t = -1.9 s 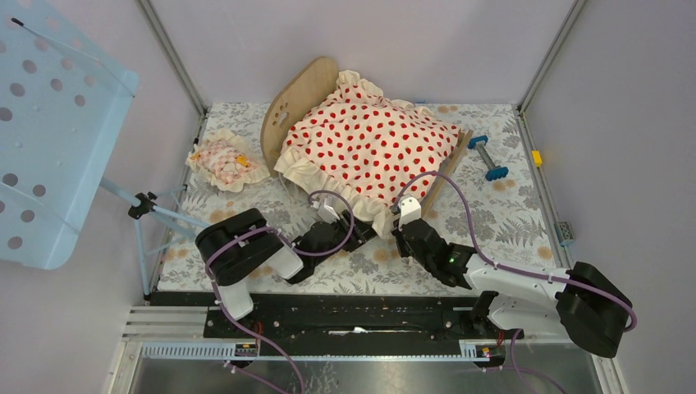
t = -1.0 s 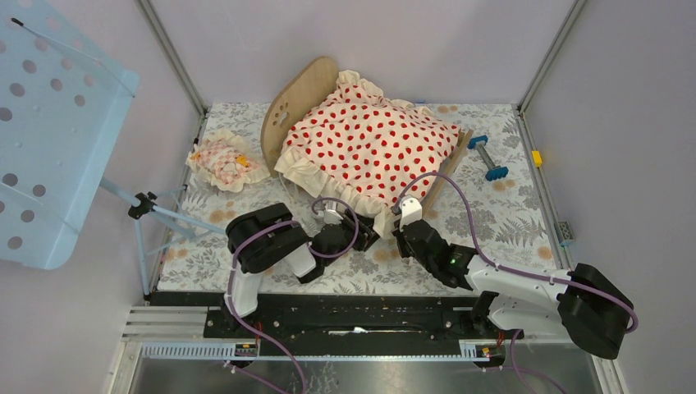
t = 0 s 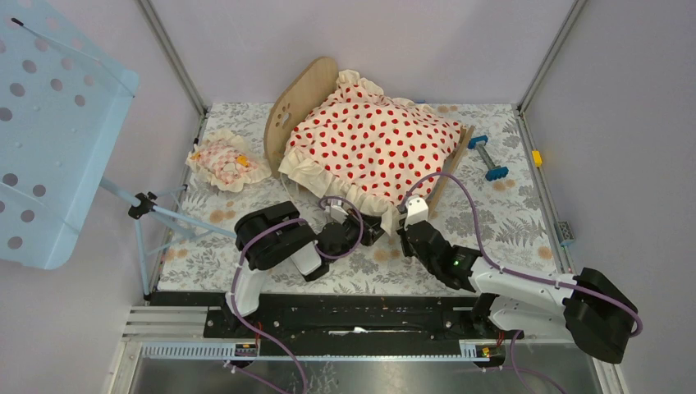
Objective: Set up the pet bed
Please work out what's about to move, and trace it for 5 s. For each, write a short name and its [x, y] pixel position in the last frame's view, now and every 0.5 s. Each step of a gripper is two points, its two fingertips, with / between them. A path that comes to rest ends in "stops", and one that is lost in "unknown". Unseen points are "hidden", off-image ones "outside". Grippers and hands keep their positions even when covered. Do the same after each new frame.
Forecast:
robot's left gripper: [393, 219]/[393, 219] [385, 226]/[385, 226] [392, 218]/[392, 217] [407, 201]/[409, 199] [390, 211]/[397, 210] [378, 233]/[386, 233] [388, 234]/[395, 234] [391, 227]/[399, 227] [400, 224]/[402, 224] stops

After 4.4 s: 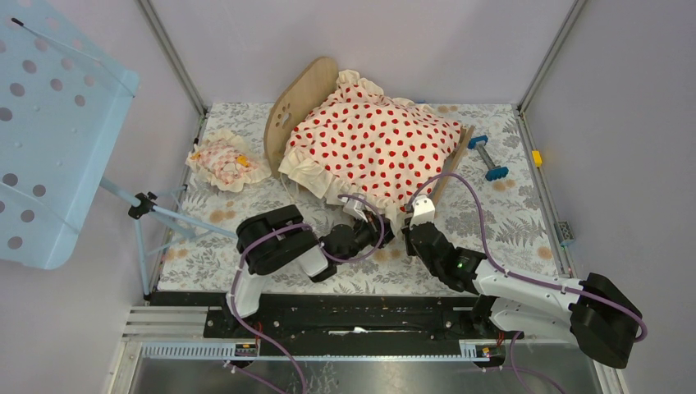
robot's left gripper: [402, 225]/[402, 225] [400, 228]/[400, 228] [398, 233]/[398, 233] [398, 233]/[398, 233] [394, 236]/[400, 237] [382, 232]/[389, 233] [374, 231]/[379, 228] [384, 223]/[386, 215] [387, 221]/[390, 213] [391, 219]/[393, 212] [394, 214]/[394, 214]

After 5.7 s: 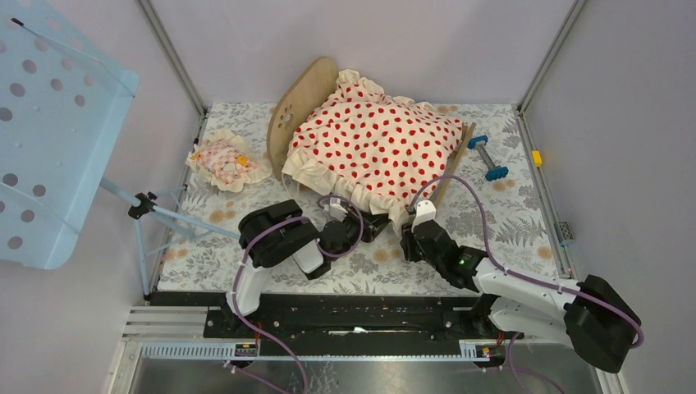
robot's left gripper: [392, 214]/[392, 214] [391, 214]/[391, 214] [395, 214]/[395, 213] [396, 213]/[396, 213] [392, 214]/[392, 214] [392, 217]/[392, 217] [377, 215]/[377, 214] [379, 211]/[379, 211] [374, 216]/[374, 216] [371, 215]/[372, 215] [353, 230]/[356, 224]
robot's right gripper: [402, 242]/[409, 240] [413, 242]/[424, 241] [412, 243]/[423, 242] [409, 240]/[409, 240] [424, 241]/[424, 241] [448, 247]/[448, 247] [466, 242]/[466, 242] [476, 239]/[476, 239] [480, 240]/[480, 240] [481, 237]/[481, 237] [484, 230]/[490, 237]

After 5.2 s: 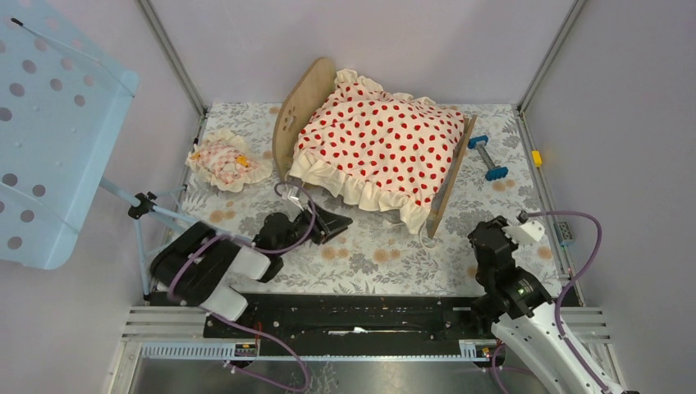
red-dotted ruffled cushion: [376, 149] [376, 149] [378, 150] [381, 152] [382, 162] stops
robot's left gripper: [347, 225]/[351, 219] [305, 193]/[327, 188] [262, 191]/[295, 185] [259, 193]/[292, 187] [273, 159]/[307, 158] [316, 132]/[342, 134] [342, 105]/[365, 107] [361, 144]/[380, 147] [357, 149]/[376, 150] [349, 148]/[370, 149] [330, 118]/[359, 119]
robot's right gripper: [481, 222]/[489, 229] [448, 177]/[464, 185] [445, 176]/[460, 184] [454, 183]/[458, 184] [456, 183]/[470, 184] [454, 122]/[454, 122] [385, 122]/[385, 122] [386, 145]/[386, 145] [402, 124]/[404, 126] [415, 138]/[417, 139] [423, 108]/[432, 112]

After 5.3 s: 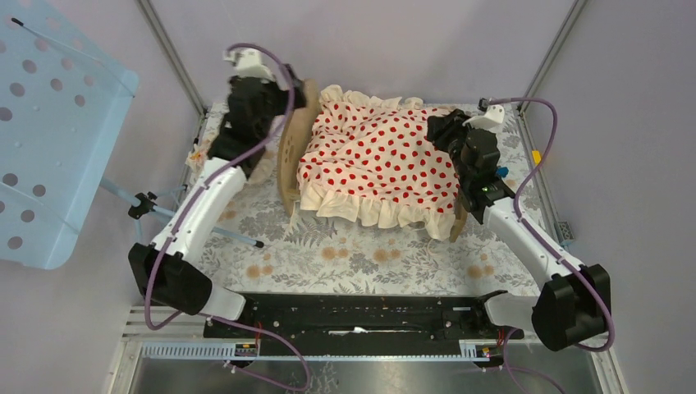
small pink checkered pillow: [227, 160] [227, 160] [227, 160] [229, 162] [228, 154] [293, 121] [370, 118] [408, 174] [411, 187] [410, 189] [415, 195]
robot's left gripper: [268, 91]/[301, 83] [204, 146]/[226, 124] [210, 169]/[230, 151] [219, 174]/[233, 160] [227, 158]/[227, 157] [266, 86]/[268, 85] [363, 120]/[365, 120] [393, 176]/[395, 176] [399, 184]/[400, 184] [384, 183]/[405, 196] [317, 124]/[344, 123]
robot's right gripper: [430, 117]/[440, 121] [424, 143]/[435, 147] [422, 154]/[433, 158] [421, 158]/[433, 162] [422, 158]/[435, 161] [433, 154]/[446, 157] [456, 160]/[473, 164] [434, 176]/[455, 175] [418, 180]/[429, 180] [415, 176]/[415, 175] [412, 183]/[413, 181]

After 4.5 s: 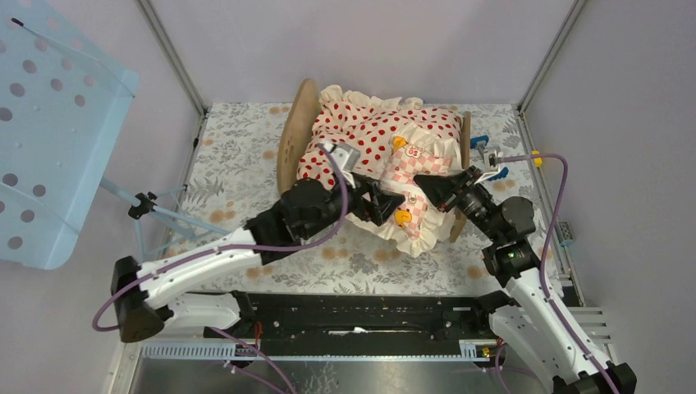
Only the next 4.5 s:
small pink checkered pillow: [410, 189] [416, 196] [422, 202] [424, 208] [396, 179] [362, 145] [354, 141] [357, 150] [359, 151] [353, 141]
robot's left gripper: [380, 182]/[404, 196] [316, 122]/[342, 120] [373, 163]/[391, 154] [403, 181]/[416, 175] [412, 178]/[413, 178] [346, 135]/[347, 136] [361, 143]/[362, 144] [367, 150]/[368, 152] [363, 151]/[367, 155] [305, 138]/[338, 155]
robot's right gripper: [416, 175]/[416, 175] [412, 184]/[413, 182] [427, 202]/[428, 201] [422, 206]/[423, 204] [418, 223]/[428, 199] [441, 161]/[465, 139] [389, 132]/[400, 138] [361, 143]/[381, 147] [364, 142]/[364, 142] [369, 131]/[369, 131]

